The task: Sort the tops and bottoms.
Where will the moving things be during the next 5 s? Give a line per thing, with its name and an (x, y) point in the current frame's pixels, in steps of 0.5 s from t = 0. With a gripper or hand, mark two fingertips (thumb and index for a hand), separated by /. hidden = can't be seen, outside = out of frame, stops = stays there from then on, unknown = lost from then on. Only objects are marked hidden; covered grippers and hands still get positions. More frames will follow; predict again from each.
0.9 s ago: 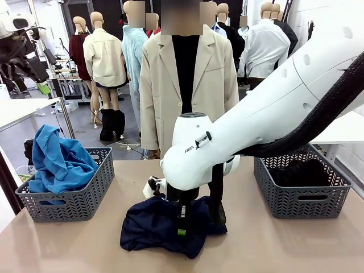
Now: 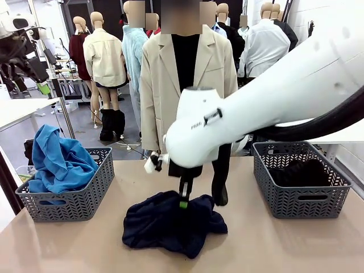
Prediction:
navy blue garment: (174, 224) (179, 183) (177, 119) (177, 121) (175, 124) (173, 125) (186, 118) (215, 103) (257, 98) (283, 121) (292, 156)
right gripper: (183, 208)/(184, 204) (182, 138)/(183, 135) (178, 74)/(180, 72) (177, 76)/(179, 74) (177, 77)/(179, 75) (177, 77)/(179, 75) (190, 70)/(191, 68) (221, 52)/(222, 50) (266, 46)/(267, 45) (295, 80)/(295, 78) (308, 134)/(307, 131)
hand on the left: (158, 162)/(155, 169) (158, 162)/(155, 169) (157, 162)/(154, 169) (155, 162)/(152, 169) (151, 163)/(148, 170) (146, 164)/(143, 171) (148, 164)/(145, 171) (154, 163)/(151, 170) (157, 162)/(154, 170) stops
hand on the right: outside (228, 160)/(230, 167) (228, 160)/(230, 167) (260, 137)/(266, 142) (281, 115)/(290, 118) (282, 102)/(291, 105) (278, 101)/(287, 105) (277, 97)/(286, 102) outside outside (279, 96)/(288, 101)

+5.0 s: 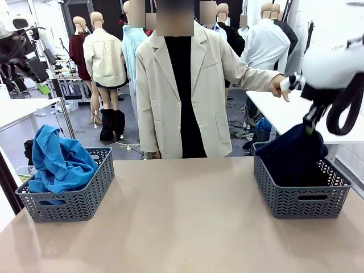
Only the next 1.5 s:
right gripper: (308, 134)/(307, 131) (299, 141)/(297, 136) (295, 124)/(293, 114) (294, 118)/(291, 108)

